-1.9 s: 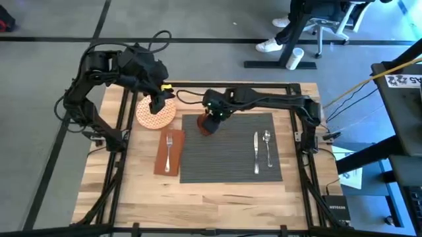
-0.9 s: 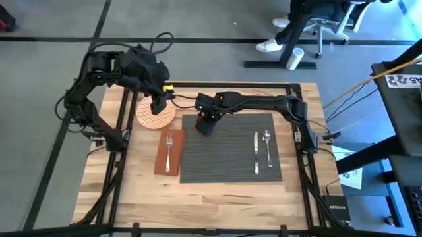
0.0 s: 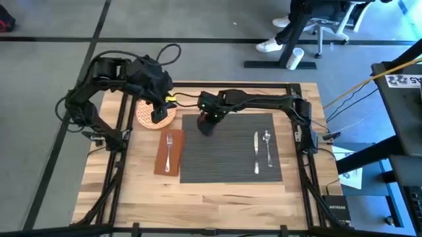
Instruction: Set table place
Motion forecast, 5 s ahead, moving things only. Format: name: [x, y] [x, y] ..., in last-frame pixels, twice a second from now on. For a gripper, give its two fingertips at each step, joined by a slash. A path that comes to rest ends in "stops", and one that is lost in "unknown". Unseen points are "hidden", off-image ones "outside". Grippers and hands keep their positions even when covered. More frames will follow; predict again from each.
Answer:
orange cup: [206, 125] [207, 126] [207, 127] [214, 119] [231, 99] [247, 99] [259, 103] [265, 100] stops
right gripper: [205, 134]/[200, 125] [206, 132]/[201, 125] [206, 131]/[202, 125] [213, 121]/[209, 116] [229, 99]/[225, 93] [244, 98]/[240, 92] [255, 103]/[251, 97] [262, 100]/[259, 93] [264, 97]/[261, 91] stops

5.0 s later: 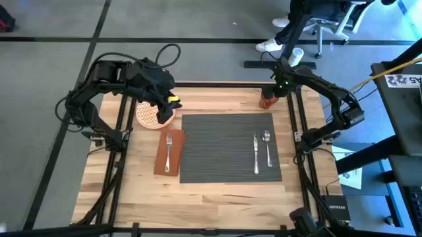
left gripper: [161, 124]/[182, 105] [160, 126]/[182, 109] [165, 130]/[183, 114] [169, 134]/[186, 116] [155, 135]/[173, 114] [150, 137]/[169, 114] [148, 141]/[168, 118] [145, 147]/[167, 124] [143, 152]/[166, 128] stops
right gripper: [265, 98]/[262, 92] [265, 99]/[262, 93] [264, 97]/[262, 90] [264, 89]/[261, 80] [262, 80]/[260, 70] [247, 90]/[241, 79] [235, 104]/[226, 91] [226, 114]/[215, 98] [223, 116]/[211, 99] [217, 123]/[205, 106] [206, 121]/[198, 107]

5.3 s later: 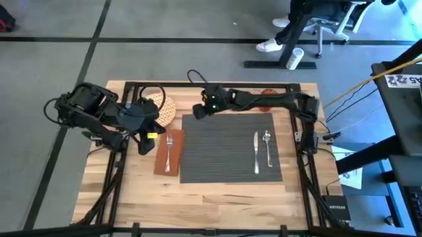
right gripper: [198, 118]/[194, 107] [190, 117]/[189, 106] [189, 115]/[189, 104] [186, 117]/[187, 106] [177, 113]/[180, 103] [175, 114]/[176, 104] [174, 113]/[175, 103] stops

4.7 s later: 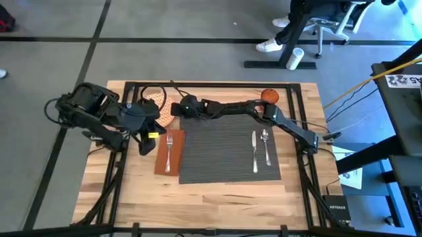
left gripper: [143, 155]/[166, 131] [143, 155]/[166, 131] [143, 155]/[166, 131] [144, 154]/[166, 131] [149, 152]/[167, 128] [155, 146]/[167, 120] [161, 133]/[168, 112] [169, 126]/[176, 113] [174, 124]/[180, 113] [173, 120]/[177, 110] [175, 116]/[178, 108]
right gripper: [171, 114]/[173, 105] [171, 114]/[172, 105] [171, 112]/[172, 102] [171, 112]/[172, 103] [174, 113]/[172, 103] [182, 96]/[178, 85] [207, 76]/[202, 62] [233, 83]/[226, 63] [240, 102]/[230, 75] [241, 113]/[231, 84] [241, 115]/[232, 86]

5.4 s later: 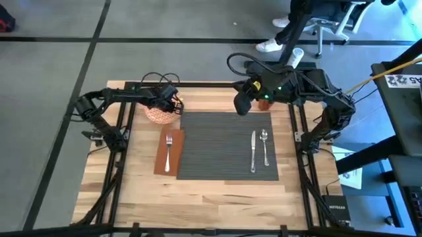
orange patterned plate: [164, 107] [178, 105] [181, 107] stops
gray placemat: [227, 145] [231, 149] [235, 152] stops
silver knife: [253, 151] [258, 155] [262, 158] stops
silver spoon: [265, 146] [270, 150] [274, 153] stops
left gripper: [179, 113]/[182, 107] [191, 111]/[193, 105] [186, 103]/[191, 94] [159, 101]/[168, 88] [134, 104]/[146, 89] [133, 112]/[148, 91] [133, 118]/[152, 95] [138, 121]/[157, 98] stops
right gripper: [241, 115]/[232, 86] [241, 115]/[232, 85] [239, 111]/[231, 84] [226, 114]/[218, 91] [214, 120]/[204, 101] [213, 120]/[202, 100] [211, 121]/[200, 100] [199, 124]/[192, 109] [194, 122]/[189, 109] [191, 119]/[186, 107] [191, 118]/[186, 107]

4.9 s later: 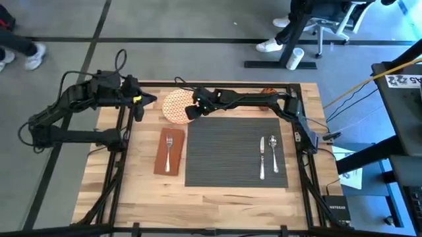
orange patterned plate: [181, 107] [181, 107] [181, 107] [178, 108] [177, 112] [191, 113] [204, 115] [211, 126] [213, 144] [216, 153] [219, 151]
right gripper: [191, 119]/[186, 108] [191, 114]/[189, 103] [189, 113]/[188, 104] [187, 110]/[186, 103] [187, 108]/[186, 103] [198, 106]/[196, 101] [209, 105]/[207, 99] [215, 113]/[212, 108] [218, 129]/[214, 124] [221, 137]/[217, 133] [224, 136]/[220, 132]

